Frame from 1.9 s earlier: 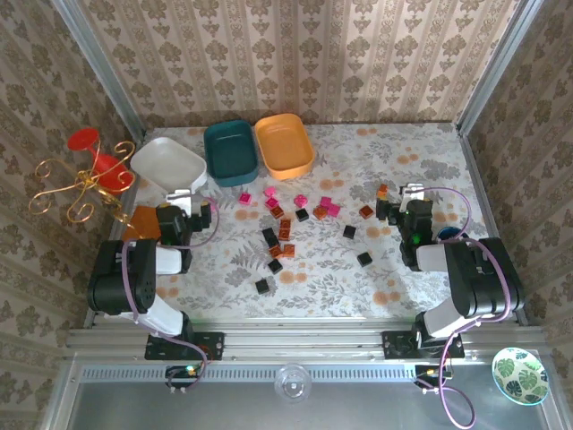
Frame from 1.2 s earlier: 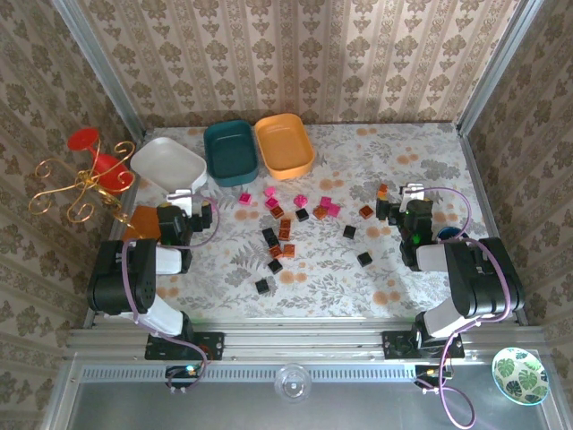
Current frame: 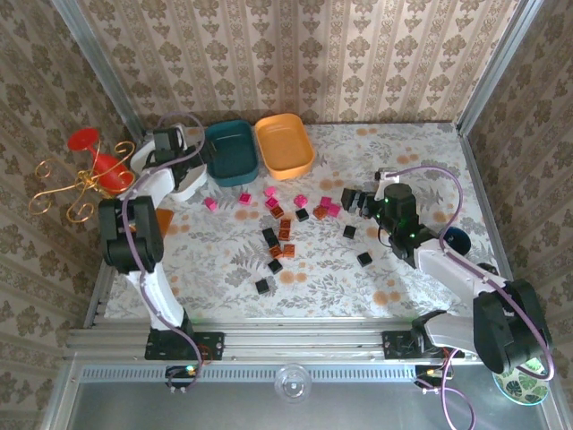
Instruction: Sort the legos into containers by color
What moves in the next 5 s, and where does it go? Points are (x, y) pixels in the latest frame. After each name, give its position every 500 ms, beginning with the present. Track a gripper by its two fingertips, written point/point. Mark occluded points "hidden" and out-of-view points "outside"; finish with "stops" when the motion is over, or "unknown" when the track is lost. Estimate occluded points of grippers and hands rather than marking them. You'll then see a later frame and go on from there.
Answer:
white container: (169, 168) (171, 168) (194, 163) (206, 161) (214, 159) (223, 157) stops
teal container: (231, 153) (231, 153) (249, 153) (259, 152) (266, 151) (274, 150) stops
orange container: (284, 146) (284, 146) (297, 142) (306, 140) (314, 140) (321, 140) stops
robot's left gripper: (183, 159)/(208, 149) (196, 157)/(219, 150) (227, 173)/(247, 172) (220, 148)/(238, 147) (234, 157)/(247, 158) (243, 145)/(261, 147) (206, 167)/(231, 168) (204, 200)/(225, 204) (209, 205)/(221, 207) (217, 188)/(227, 189) (215, 142)/(225, 142)
robot's right gripper: (348, 189)/(377, 190) (351, 192)/(379, 193) (350, 193)/(380, 194) (350, 194)/(379, 195) (350, 196)/(379, 196) (345, 201)/(373, 201) (286, 239)/(308, 222) (285, 246)/(307, 228) (287, 245)/(309, 228) (287, 245)/(310, 228) (293, 240)/(317, 223)

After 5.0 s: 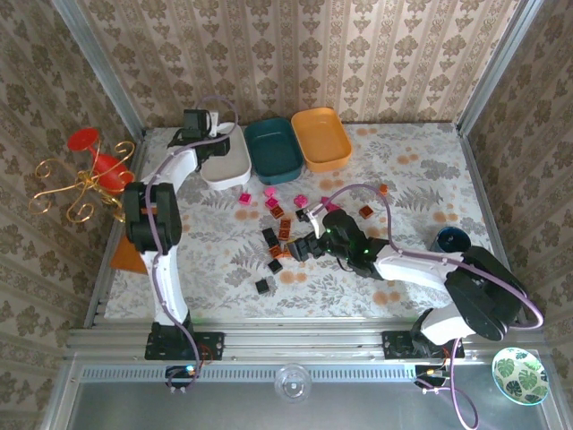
brown lego brick: (366, 211) hidden hidden hidden hidden hidden hidden (266, 153) stops
robot's left gripper: (215, 143)/(225, 143) (211, 145)/(233, 144) (241, 181)/(262, 181) (243, 199)/(264, 200) (243, 205)/(263, 206) (241, 207)/(262, 208) (236, 208)/(258, 210) (232, 216)/(254, 217) (235, 222)/(257, 222) (237, 203)/(257, 203) (235, 199)/(248, 200)
robot's right gripper: (291, 241)/(315, 224) (328, 214)/(359, 207) (354, 211)/(377, 211) (349, 209)/(372, 210) (348, 211)/(363, 211) (347, 207)/(356, 207) (298, 159)/(306, 160) (276, 135)/(288, 139) (296, 148)/(311, 152) (320, 202)/(339, 201) (325, 211)/(345, 209)

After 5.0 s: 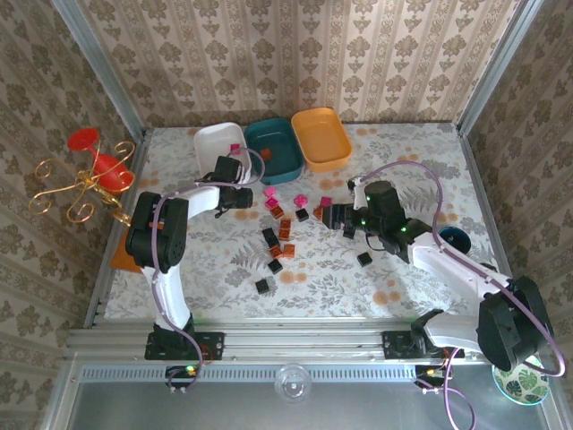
robot's left gripper: (236, 199)/(248, 199) (239, 199)/(247, 199) (228, 166)/(236, 166) (214, 158)/(231, 155) (238, 197)/(261, 199) (255, 266)/(275, 275) (251, 282)/(271, 292) (256, 280)/(268, 285) (267, 218)/(280, 221) (306, 144)/(317, 147) (313, 140)/(323, 143)
robot's right gripper: (325, 212)/(345, 209) (315, 227)/(334, 220) (314, 226)/(335, 215) (319, 224)/(342, 216) (321, 225)/(345, 217) (325, 222)/(350, 214) (325, 221)/(351, 214) (326, 221)/(351, 214) (326, 220)/(351, 213) (320, 216)/(346, 205) (327, 186)/(354, 177)

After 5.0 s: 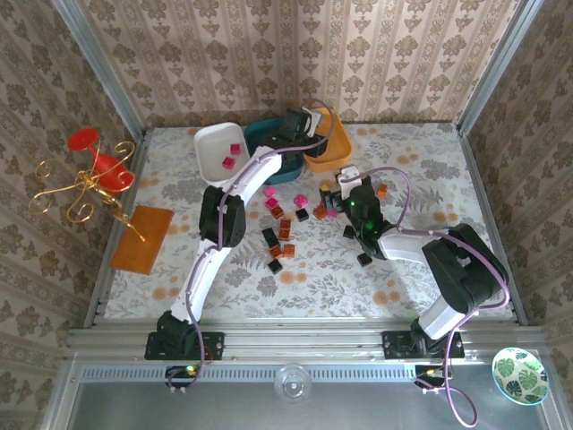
black lego brick: (275, 266) (275, 266) (275, 266) hidden hidden hidden hidden hidden hidden (331, 158) (333, 158)
robot's left gripper: (312, 140)/(323, 143) (306, 141)/(325, 148) (274, 204)/(295, 214) (268, 254)/(286, 266) (273, 263)/(287, 273) (269, 264)/(277, 270) (258, 206)/(267, 209) (282, 166)/(291, 168) (312, 140)/(322, 142) (305, 146)/(324, 151) (276, 191)/(296, 198)
robot's right gripper: (327, 185)/(354, 177) (332, 180)/(361, 173) (346, 208)/(373, 204) (315, 234)/(334, 219) (312, 238)/(331, 223) (312, 237)/(331, 222) (333, 225)/(358, 213) (350, 216)/(380, 210) (349, 219)/(378, 213) (362, 218)/(391, 218) (353, 244)/(380, 246)

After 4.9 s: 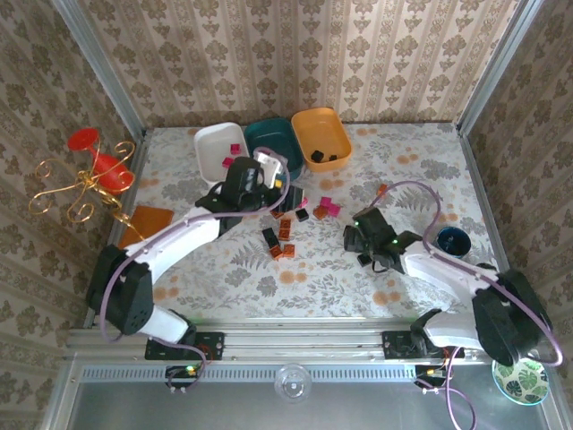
black lego brick: (364, 259) hidden hidden hidden hidden hidden hidden (331, 142) stops
robot's left gripper: (281, 183)/(301, 191) (269, 194)/(289, 202) (263, 201)/(284, 208) (252, 195)/(273, 201) (246, 204)/(268, 209) (246, 211)/(268, 215) (258, 197)/(277, 199) (264, 189)/(282, 190) (269, 191)/(280, 192) (254, 182)/(265, 183) (235, 169)/(245, 169)
robot's right gripper: (353, 237)/(380, 239) (349, 256)/(371, 255) (350, 259)/(362, 258) (335, 198)/(345, 200) (323, 139)/(332, 142) (322, 142)/(340, 148) (327, 192)/(347, 195) (331, 200)/(352, 201) stops

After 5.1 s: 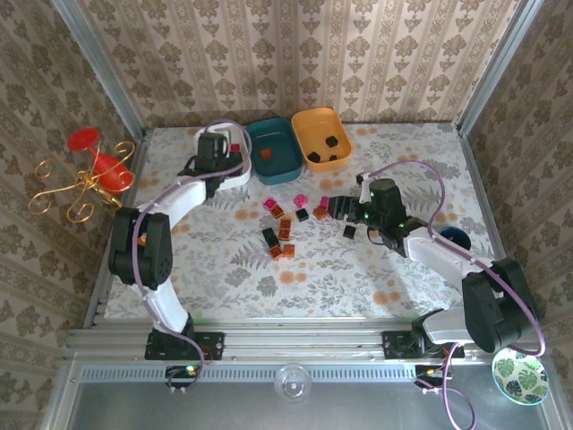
brown lego brick: (288, 251) (288, 251) (288, 251) hidden hidden hidden hidden hidden (269, 163) stops
robot's left gripper: (228, 159)/(238, 159) (212, 145)/(226, 144) (226, 173)/(247, 172) (237, 221)/(257, 221) (231, 215)/(251, 215) (230, 215)/(251, 215) (232, 214)/(252, 213) (231, 211)/(251, 211) (233, 210)/(254, 211) (250, 209)/(270, 211) (260, 208)/(279, 212)
robot's right gripper: (331, 202)/(352, 203) (335, 204)/(356, 205) (333, 213)/(355, 213) (301, 238)/(322, 230) (288, 256)/(304, 245) (288, 246)/(302, 237) (293, 242)/(300, 237) (290, 177)/(298, 176) (279, 151)/(296, 153) (357, 174)/(382, 178) (373, 186)/(392, 191)

